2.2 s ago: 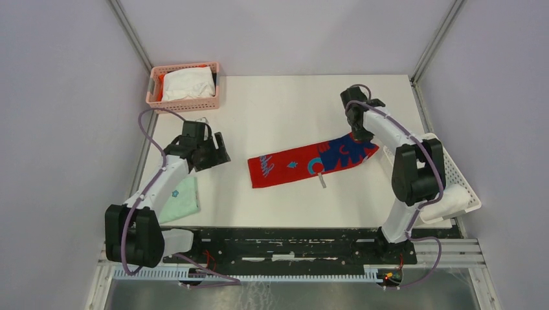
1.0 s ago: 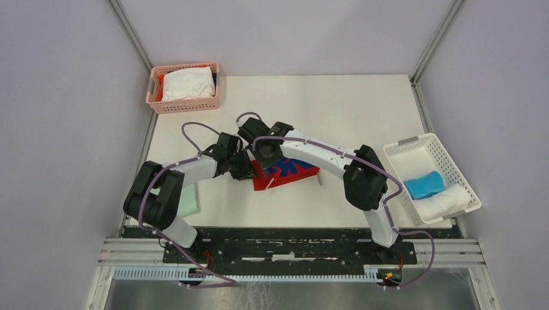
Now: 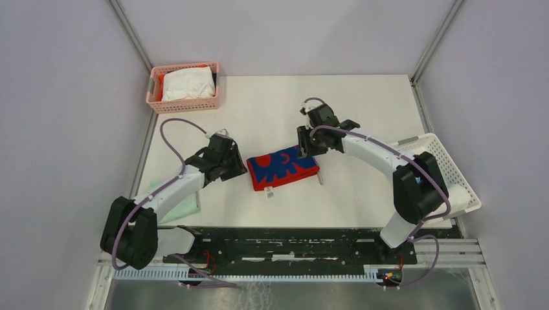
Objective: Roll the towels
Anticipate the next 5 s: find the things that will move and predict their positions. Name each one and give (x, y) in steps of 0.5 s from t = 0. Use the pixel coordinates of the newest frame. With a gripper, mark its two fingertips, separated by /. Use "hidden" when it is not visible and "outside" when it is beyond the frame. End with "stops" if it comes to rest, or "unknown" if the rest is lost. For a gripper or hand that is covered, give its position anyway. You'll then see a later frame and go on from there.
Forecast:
red and blue patterned towel: (283, 168) (282, 167) (281, 166) (275, 167) (267, 168) (267, 168) (265, 168) stops
robot's left gripper: (237, 174)/(246, 170) (260, 173)/(263, 172) (251, 170)/(258, 166) (251, 161)/(257, 158) (247, 144)/(257, 141) (259, 145)/(273, 145) (268, 187)/(275, 189) (279, 187)/(291, 194) (283, 194)/(290, 199) (285, 194)/(285, 194) (285, 190)/(285, 190)
robot's right gripper: (298, 156)/(306, 154) (307, 163)/(311, 164) (306, 156)/(310, 157) (300, 150)/(303, 152) (293, 170)/(296, 172) (292, 164)/(295, 165) (295, 173)/(297, 173) (300, 167)/(306, 167) (310, 168)/(321, 168) (309, 166)/(321, 167) (294, 169)/(306, 173)

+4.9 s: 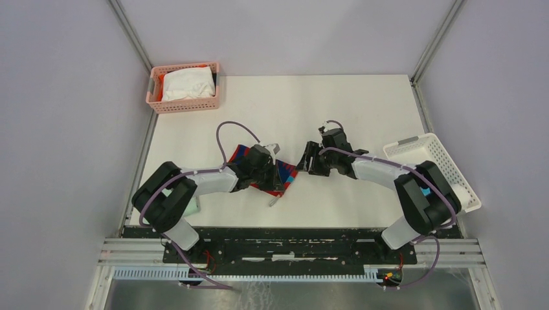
robot's left gripper: (285, 189)/(285, 189) (288, 188)/(288, 188) (289, 188)/(297, 191) (291, 189)/(300, 194) (288, 189)/(288, 189) (282, 184)/(282, 184) (281, 185)/(281, 185) (281, 185)/(281, 185) (280, 186)/(280, 186) stops
robot's right gripper: (296, 169)/(308, 172) (291, 169)/(297, 172) (297, 173)/(297, 173) (300, 172)/(300, 172) (298, 167)/(301, 169) (292, 163)/(299, 166) (289, 170)/(294, 172) (281, 165)/(288, 169) (285, 163)/(291, 167) (290, 166)/(294, 168) (283, 166)/(288, 169)

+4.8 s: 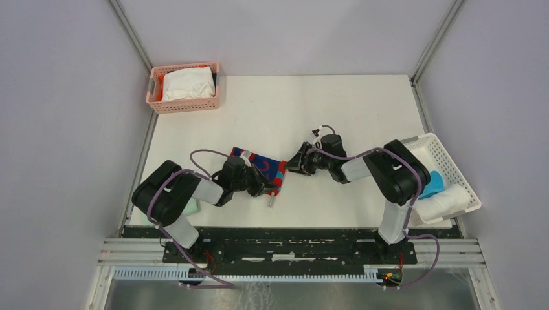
robot's left gripper: (277, 187)/(277, 187) (277, 186)/(277, 186) (274, 187)/(275, 186) (276, 182)/(288, 182) (285, 191)/(292, 194) (289, 187)/(295, 191) (281, 188)/(287, 191) (279, 189)/(279, 189) (279, 183)/(279, 183) stops
robot's right gripper: (284, 166)/(288, 169) (278, 165)/(283, 168) (277, 168)/(277, 168) (289, 170)/(289, 170) (293, 172)/(293, 172) (293, 172)/(293, 172) (293, 172)/(293, 172) (294, 172)/(296, 172) (294, 165)/(302, 170) (283, 164)/(289, 169) (280, 169)/(282, 171)

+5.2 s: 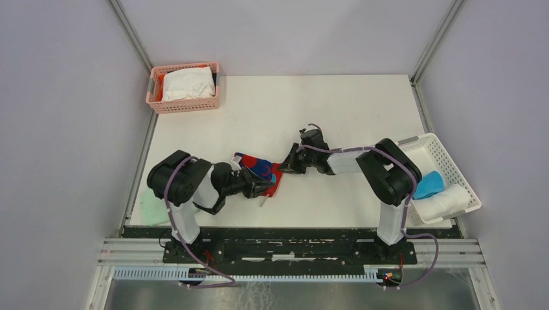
red and blue patterned towel: (257, 174) (264, 176) (267, 178) (267, 179) (265, 177) (262, 173) (262, 175) (260, 178) (272, 177) (275, 177) (277, 179)
robot's left gripper: (274, 186)/(274, 185) (271, 183)/(282, 180) (285, 188)/(297, 192) (285, 189)/(294, 195) (282, 189)/(283, 190) (276, 183)/(277, 183) (273, 184)/(274, 184) (271, 186)/(272, 185) (274, 184)/(286, 183) (282, 188)/(297, 194) (290, 186)/(302, 192)
robot's right gripper: (279, 170)/(279, 170) (290, 172)/(290, 172) (294, 173)/(294, 173) (295, 174)/(295, 174) (292, 172)/(293, 172) (291, 159)/(300, 163) (278, 165)/(286, 170) (272, 168)/(274, 169) (288, 168)/(290, 168) (297, 171)/(300, 171) (297, 172)/(299, 172)

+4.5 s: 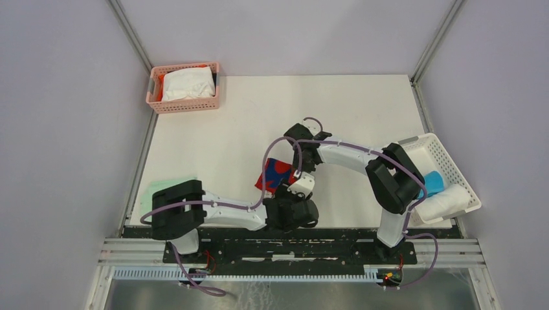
robot's left gripper: (282, 189)/(297, 195) (290, 186)/(302, 193) (286, 187)/(288, 188) (273, 182)/(275, 182) (275, 181)/(276, 180) (273, 184)/(279, 182) (281, 181)/(297, 185) (285, 185)/(297, 191) (283, 185)/(287, 186) (278, 177)/(281, 177) (277, 176)/(279, 175)
robot's right gripper: (297, 171)/(300, 171) (297, 172)/(299, 172) (294, 171)/(297, 171) (291, 162)/(302, 167) (278, 163)/(287, 169) (281, 167)/(284, 168) (290, 170)/(293, 171) (291, 170)/(294, 171) (288, 169)/(294, 171) (283, 164)/(295, 171) (278, 163)/(283, 167)

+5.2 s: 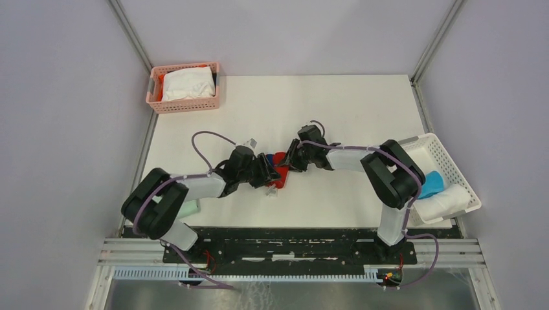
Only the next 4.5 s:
red and blue patterned towel: (275, 170) hidden (284, 174) (285, 172) (279, 165) (274, 164) (270, 164) (268, 168) (275, 169) (310, 166)
robot's left gripper: (274, 181)/(281, 177) (281, 181)/(296, 184) (285, 181)/(298, 187) (282, 182)/(284, 183) (276, 175)/(278, 174) (276, 175)/(277, 174) (271, 178)/(272, 176) (267, 184)/(270, 180) (237, 179)/(247, 171) (218, 146)/(234, 142)
robot's right gripper: (280, 165)/(284, 167) (289, 168)/(294, 170) (290, 169)/(295, 171) (285, 166)/(296, 170) (280, 160)/(294, 167) (269, 157)/(280, 165) (266, 159)/(276, 165) (262, 166)/(273, 166) (271, 167)/(280, 165) (315, 159)/(322, 159)

